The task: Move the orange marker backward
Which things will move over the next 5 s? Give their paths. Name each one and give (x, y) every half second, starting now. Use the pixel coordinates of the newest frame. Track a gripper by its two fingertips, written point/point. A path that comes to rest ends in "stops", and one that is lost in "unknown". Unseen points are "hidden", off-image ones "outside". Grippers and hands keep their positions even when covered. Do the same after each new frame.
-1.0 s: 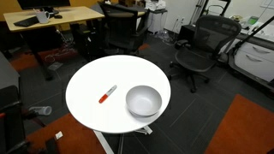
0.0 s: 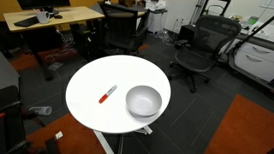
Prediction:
gripper: (27, 2)/(29, 2) (52, 20)/(46, 18) (75, 37)/(65, 31) (86, 55)/(77, 47) (92, 67)/(83, 57) (95, 66)/(85, 57) (105, 76)/(93, 67) (108, 86)/(95, 78) (115, 89)/(102, 81) (118, 91)/(105, 84) (119, 94)/(107, 86)

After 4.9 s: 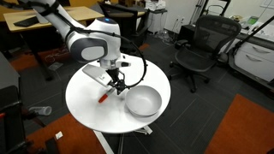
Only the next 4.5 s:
orange-capped marker: (108, 94) (108, 94) (110, 95) (112, 87) (116, 77) (120, 65) (123, 67) (125, 69) stops
gripper: (119, 93)/(107, 86) (118, 95)/(108, 89) (117, 94)/(114, 92) (118, 90)/(115, 88) (120, 74)/(118, 72) (125, 64)/(123, 62) (130, 65)/(129, 63) (130, 66)/(127, 60) (129, 63)/(124, 55) (123, 62)/(118, 53)

